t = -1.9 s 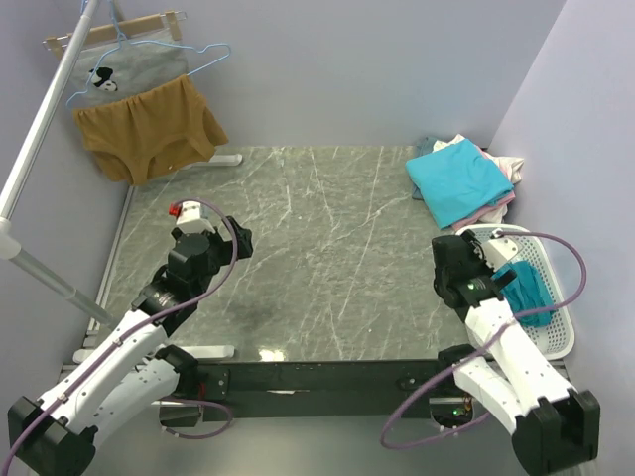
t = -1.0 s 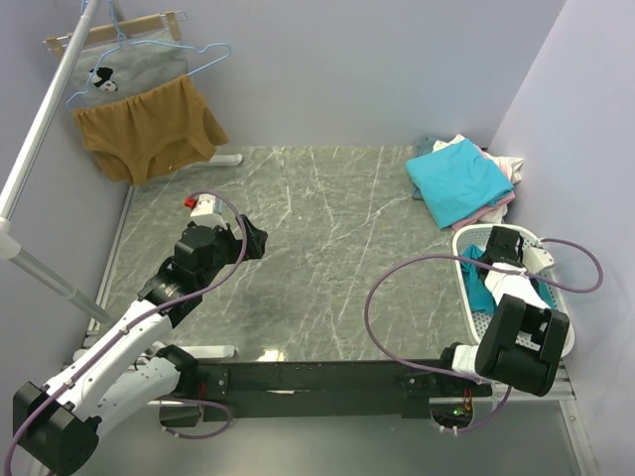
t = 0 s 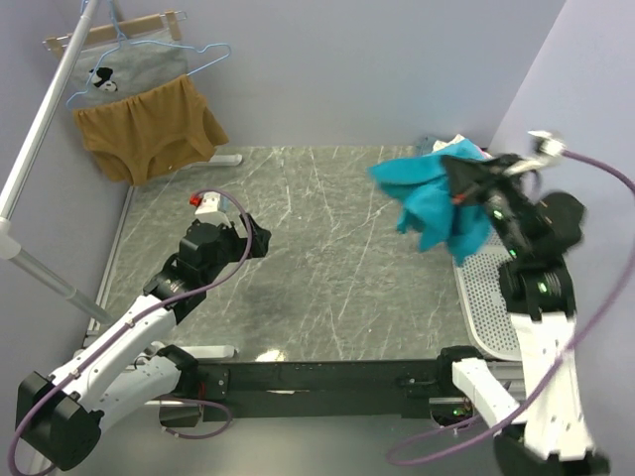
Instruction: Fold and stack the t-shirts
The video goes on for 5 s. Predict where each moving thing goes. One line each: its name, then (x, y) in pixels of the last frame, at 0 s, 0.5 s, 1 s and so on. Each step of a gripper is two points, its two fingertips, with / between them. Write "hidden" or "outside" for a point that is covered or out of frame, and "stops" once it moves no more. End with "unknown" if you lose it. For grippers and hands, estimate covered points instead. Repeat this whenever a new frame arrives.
teal t-shirt: (435, 203) (303, 253) (313, 266) (313, 266) (313, 266) (321, 276) (327, 279) (327, 279) (327, 277) (318, 247) (307, 213)
robot's left gripper: (237, 235)/(269, 231) (222, 233)/(254, 225) (231, 252)/(262, 246) (228, 264)/(259, 254) (223, 260)/(254, 248) (226, 261)/(256, 250) (246, 253)/(275, 246) (271, 234)/(298, 229) (288, 230)/(313, 227) (313, 242)/(332, 241) (327, 245)/(328, 245)
robot's right gripper: (442, 154)/(442, 154) (313, 213)/(313, 213) (341, 225)/(367, 224) (298, 269)/(320, 259) (282, 285)/(302, 274) (327, 301)/(327, 301) (355, 297)/(383, 299) (361, 323)/(371, 328) (362, 326)/(362, 326) (394, 296)/(394, 296) (398, 247)/(398, 247)

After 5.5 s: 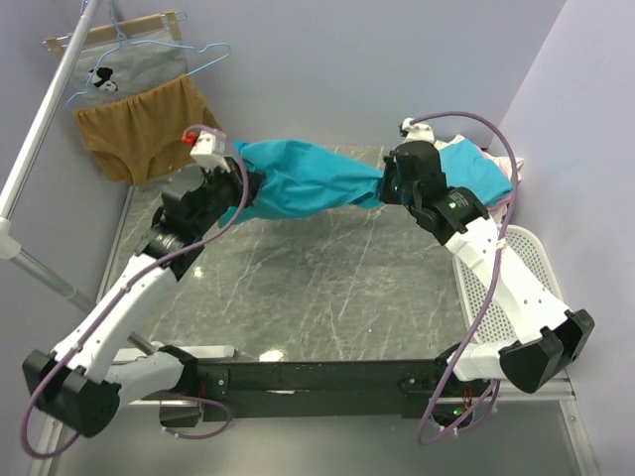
teal t-shirt: (298, 180) (307, 248) (308, 276) (309, 287) (308, 286) (307, 285) (309, 281) (324, 253) (324, 244) (313, 249) (313, 249)
robot's left gripper: (265, 176)/(265, 176) (246, 295)/(272, 289) (267, 245)/(297, 243) (260, 230)/(288, 225) (256, 235)/(283, 229) (276, 235)/(292, 232) (294, 242)/(294, 242) (270, 174)/(271, 174) (249, 231)/(249, 231) (233, 251)/(263, 241) (252, 199)/(279, 192)
robot's right gripper: (382, 184)/(382, 184) (367, 314)/(388, 312) (390, 295)/(410, 305) (394, 280)/(414, 291) (389, 270)/(389, 270) (383, 262)/(383, 262) (385, 250)/(385, 250) (402, 203)/(402, 203) (401, 201)/(401, 201) (402, 227)/(402, 227) (397, 228)/(397, 228)

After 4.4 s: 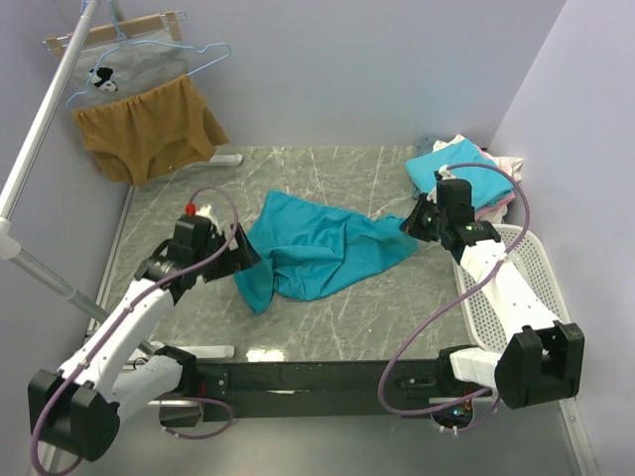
teal t-shirt: (313, 249) (313, 249) (313, 249) (313, 249) (313, 214) (315, 193) (330, 248) (337, 298) (326, 291) (325, 284) (325, 284)
robot's left gripper: (231, 270)/(260, 259) (251, 200)/(279, 193) (258, 198)/(282, 193) (279, 201)/(279, 201) (265, 157)/(265, 157) (216, 128)/(217, 128) (193, 182)/(193, 182) (225, 189)/(225, 189) (241, 202)/(241, 202) (212, 205)/(239, 191) (261, 220)/(284, 211)
robot's right gripper: (402, 227)/(402, 227) (398, 228)/(398, 228) (394, 231)/(394, 231) (393, 223)/(393, 223) (401, 194)/(401, 194) (449, 144)/(449, 144) (495, 185)/(495, 185) (415, 170)/(415, 170) (387, 187)/(387, 187) (388, 185)/(411, 192) (367, 217)/(388, 224)

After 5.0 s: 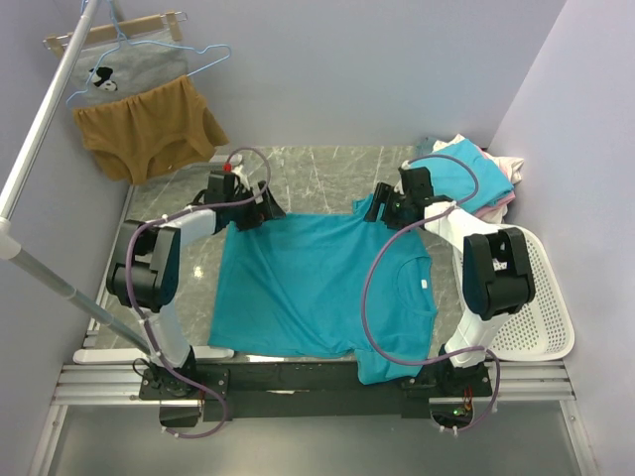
robot's left gripper: (261, 223)/(284, 214) (256, 233)/(283, 224) (239, 275)/(267, 262) (230, 277)/(258, 262) (220, 293)/(248, 275) (207, 281)/(235, 261) (227, 223)/(255, 208) (218, 223)/(243, 207) (224, 220)/(244, 207) (236, 220)/(240, 217) (241, 208)/(241, 208)
robot's right gripper: (366, 219)/(387, 226) (362, 231)/(383, 237) (356, 234)/(377, 240) (359, 235)/(380, 241) (361, 230)/(383, 237) (361, 230)/(383, 237) (377, 203)/(401, 212) (388, 186)/(411, 195) (379, 191)/(399, 197) (382, 197)/(388, 199) (380, 185)/(380, 185)

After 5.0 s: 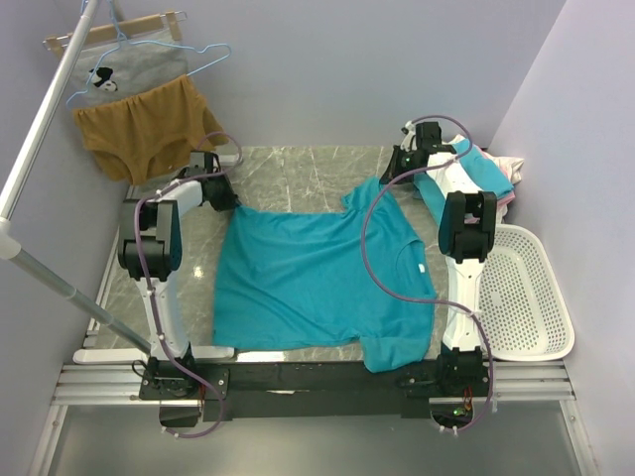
teal t-shirt: (327, 278) (314, 257) (314, 264) (315, 271) (316, 279) (298, 280) stops
robot's left gripper: (240, 205)/(240, 204) (221, 188)/(221, 188) (229, 199)/(229, 199) (233, 220)/(233, 220) (222, 253)/(222, 253) (203, 253)/(229, 236) (198, 245)/(225, 227) (207, 243)/(233, 225) (212, 243)/(238, 226) stops
robot's right gripper: (380, 182)/(380, 182) (381, 169)/(381, 169) (380, 181)/(380, 181) (389, 210)/(389, 210) (407, 245)/(407, 245) (403, 241)/(420, 250) (367, 226)/(383, 233) (362, 235)/(376, 240) (368, 237)/(384, 241) (369, 238)/(369, 238) (374, 267)/(374, 267)

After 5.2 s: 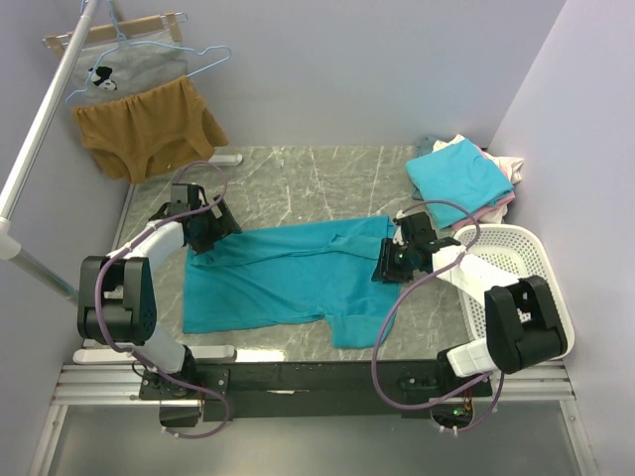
robot's right gripper: (373, 278)/(383, 280) (374, 239)/(386, 242) (378, 243)/(378, 243) (379, 262)/(379, 262) (374, 275)/(389, 278) (347, 238)/(359, 241) (334, 251)/(346, 252) (340, 251)/(340, 251) (324, 278)/(331, 278) (349, 245)/(364, 246) (369, 236)/(383, 240)

